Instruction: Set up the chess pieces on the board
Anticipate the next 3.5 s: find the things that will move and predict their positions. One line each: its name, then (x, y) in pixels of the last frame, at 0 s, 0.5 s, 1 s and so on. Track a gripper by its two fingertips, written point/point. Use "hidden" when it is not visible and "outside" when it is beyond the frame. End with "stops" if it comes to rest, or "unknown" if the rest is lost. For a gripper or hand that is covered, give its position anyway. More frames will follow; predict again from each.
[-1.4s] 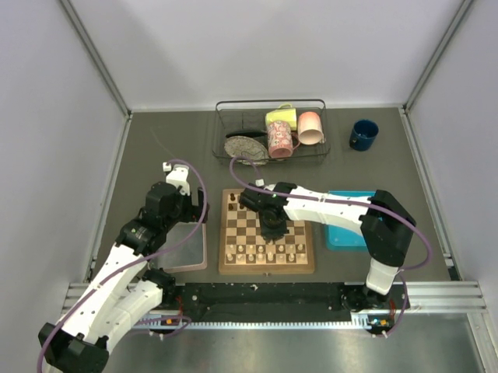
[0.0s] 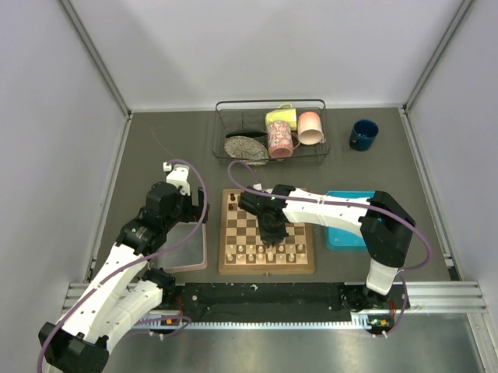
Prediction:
robot's right gripper: (271, 245)/(271, 245) (271, 245)/(271, 245) (270, 245)/(272, 245) (270, 246)/(272, 246) (267, 238)/(271, 238) (288, 207)/(304, 207) (335, 206)/(358, 213) (352, 213)/(373, 222)

